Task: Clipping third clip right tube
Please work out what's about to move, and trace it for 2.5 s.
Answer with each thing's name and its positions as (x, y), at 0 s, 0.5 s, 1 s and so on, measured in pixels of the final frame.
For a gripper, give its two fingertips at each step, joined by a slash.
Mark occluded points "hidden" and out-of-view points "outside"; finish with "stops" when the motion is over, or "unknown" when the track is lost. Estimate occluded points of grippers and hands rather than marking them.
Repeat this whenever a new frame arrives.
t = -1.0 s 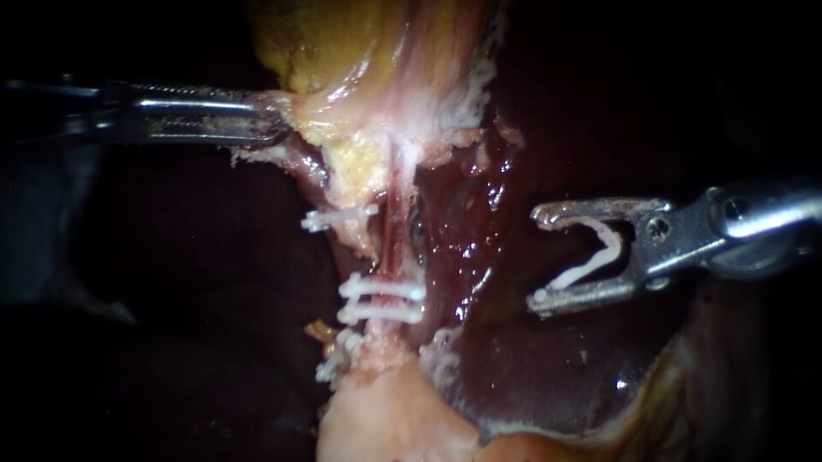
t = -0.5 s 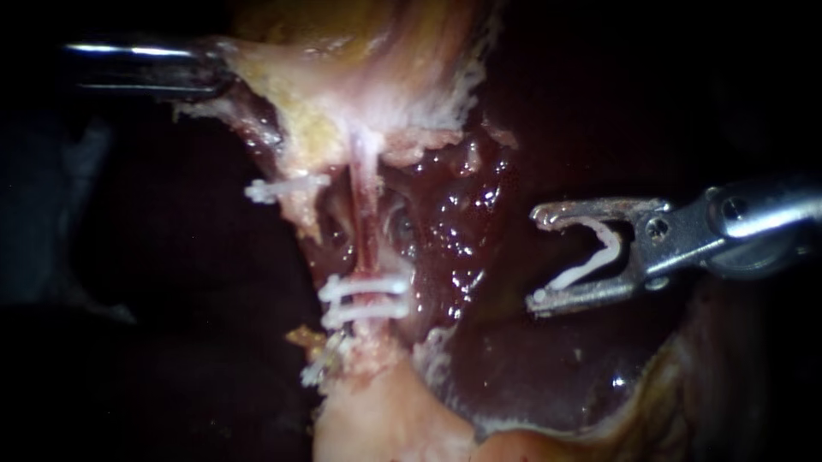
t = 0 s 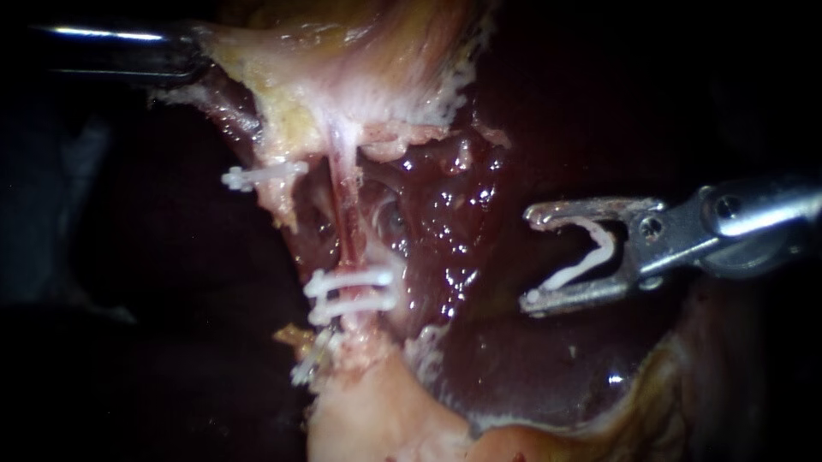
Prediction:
white surgical clip: (578, 253) (488, 240) (431, 222) (374, 205) (352, 196) (353, 194)
right gripper: (527, 216)/(521, 304) (443, 205)/(432, 286) (389, 192)/(372, 264) (334, 180)/(313, 242) (302, 174)/(289, 232) (285, 172)/(288, 230)

